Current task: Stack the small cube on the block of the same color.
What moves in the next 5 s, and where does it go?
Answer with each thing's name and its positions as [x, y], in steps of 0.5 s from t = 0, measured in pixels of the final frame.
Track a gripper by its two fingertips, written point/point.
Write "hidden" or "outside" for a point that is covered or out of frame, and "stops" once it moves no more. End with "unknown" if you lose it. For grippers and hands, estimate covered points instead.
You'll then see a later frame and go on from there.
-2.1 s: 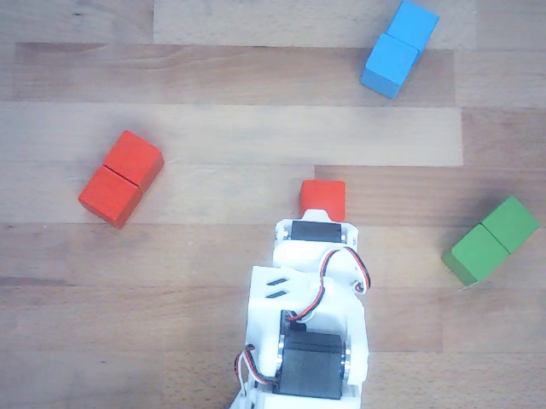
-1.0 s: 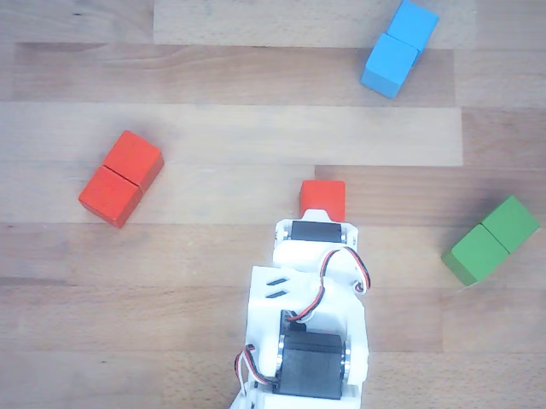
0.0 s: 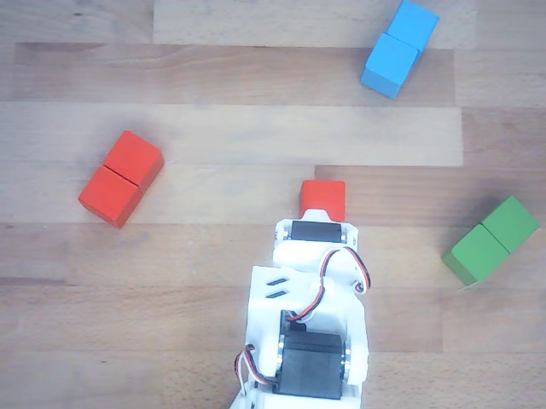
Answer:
white robot gripper: [315, 216]/[314, 227] [315, 216]/[314, 227] [319, 195]/[318, 205] [323, 174]/[323, 184] [324, 186]/[323, 196] [323, 201]/[322, 212] [325, 174]/[322, 213] [326, 122]/[322, 215] [326, 107]/[322, 221] [326, 131]/[321, 231] [325, 158]/[320, 237]

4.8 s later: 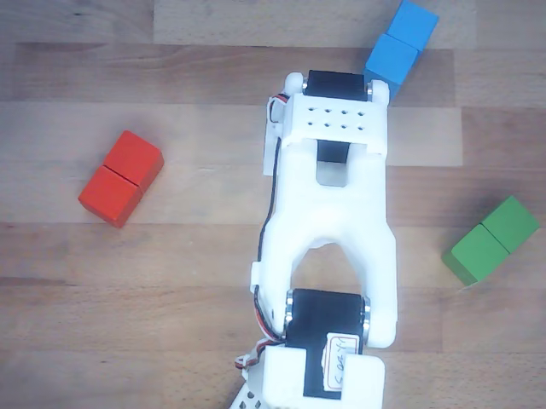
white robot gripper: [325, 148]/[320, 240] [324, 172]/[320, 232] [325, 177]/[322, 219] [328, 155]/[325, 198] [325, 124]/[323, 169] [220, 127]/[231, 168] [135, 144]/[156, 180] [108, 153]/[131, 186] [102, 149]/[125, 182] [113, 140]/[135, 175] [113, 140]/[135, 174]

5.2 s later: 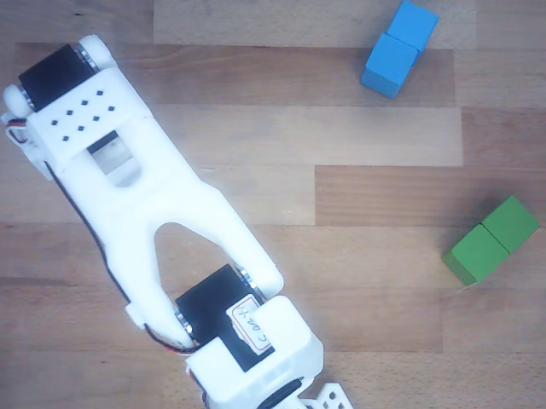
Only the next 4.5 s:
white robot gripper: [113, 140]/[135, 174] [91, 107]/[135, 174] [100, 83]/[147, 166] [186, 52]/[213, 139] [296, 28]/[300, 120] [343, 31]/[337, 125] [325, 130]/[322, 192] [318, 203]/[316, 240] [317, 190]/[314, 227] [311, 218]/[310, 229]

